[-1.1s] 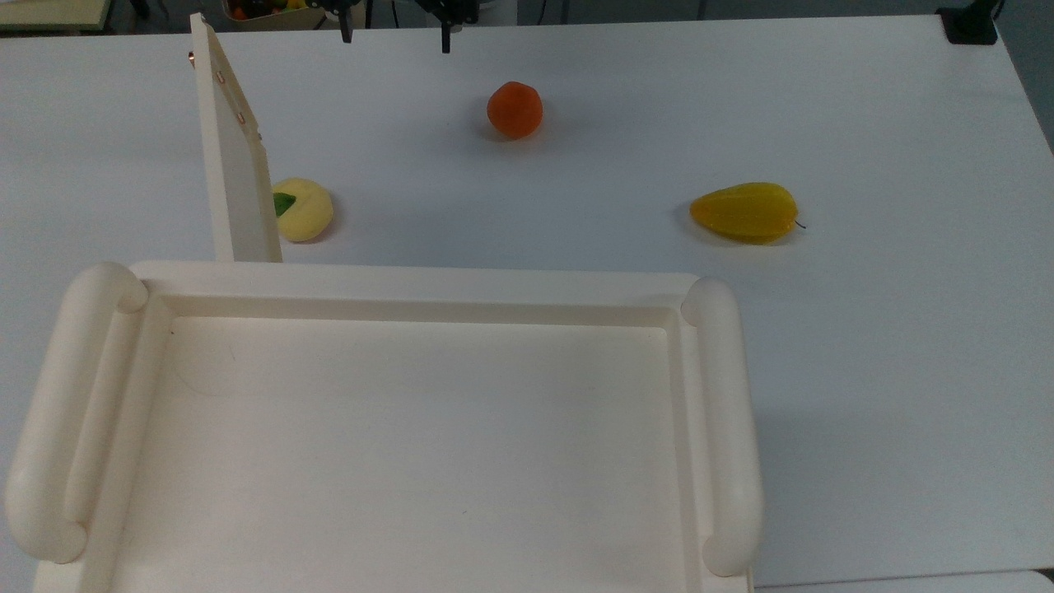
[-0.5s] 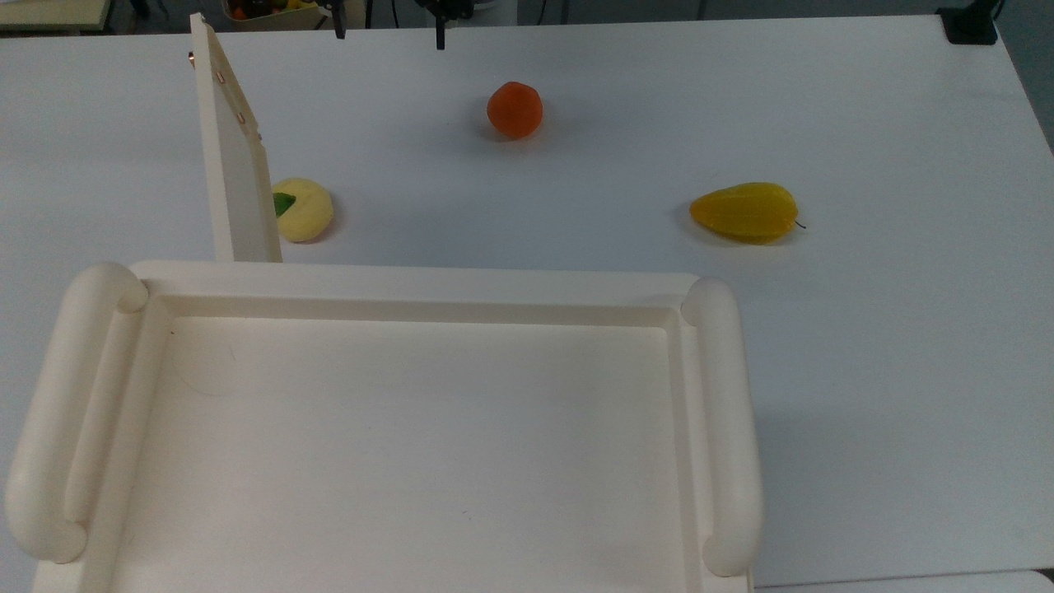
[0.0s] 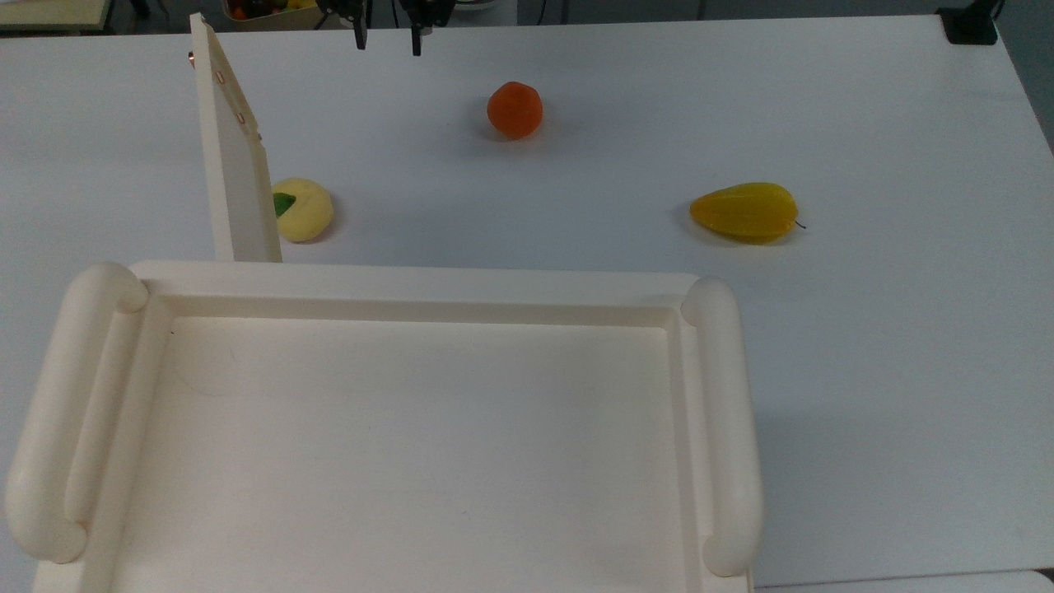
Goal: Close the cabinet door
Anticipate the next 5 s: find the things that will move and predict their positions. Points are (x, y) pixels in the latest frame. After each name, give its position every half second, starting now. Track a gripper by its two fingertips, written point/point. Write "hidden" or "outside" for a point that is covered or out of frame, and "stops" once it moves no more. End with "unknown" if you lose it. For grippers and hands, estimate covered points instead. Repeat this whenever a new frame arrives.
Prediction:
white cabinet door: (242, 191) (242, 191) (242, 191) (242, 191) (242, 191) (242, 191) (255, 191) (335, 204) (427, 245) hidden hidden
black robot gripper: (361, 48)/(417, 54) (383, 51)/(391, 53) (369, 30)/(377, 31) outside (112, 25)/(127, 23) (131, 54)/(147, 51) (177, 94)/(193, 91) (288, 135)/(304, 131) (378, 220)/(393, 217) (400, 265)/(416, 265) (410, 276)/(426, 276)

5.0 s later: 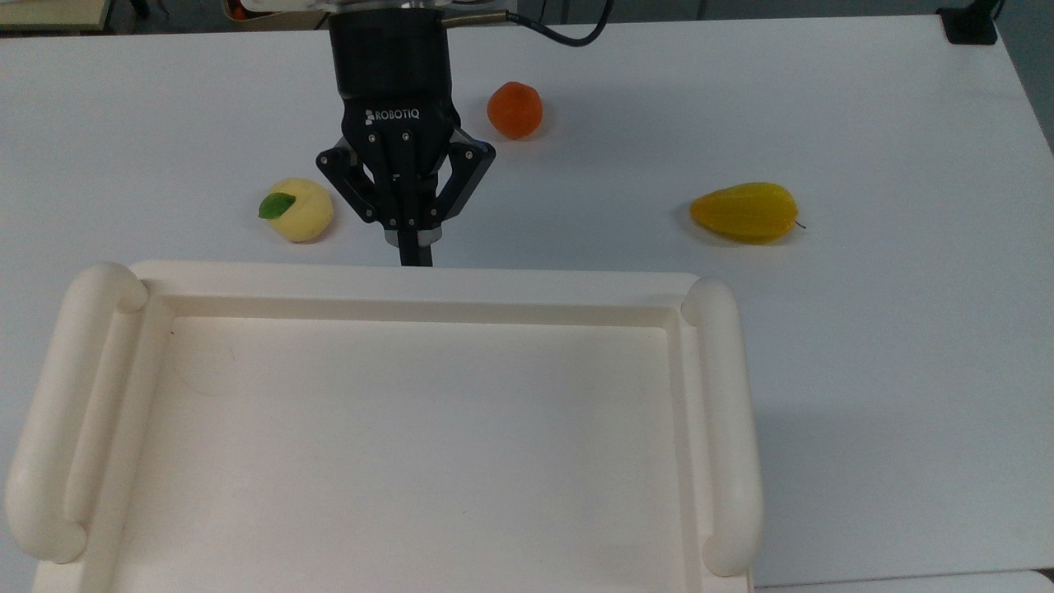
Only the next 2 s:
black robot gripper: (408, 278)/(425, 278) (419, 229)/(432, 228) (406, 118)/(414, 120) (397, 62)/(417, 64) (374, 48)/(435, 53)

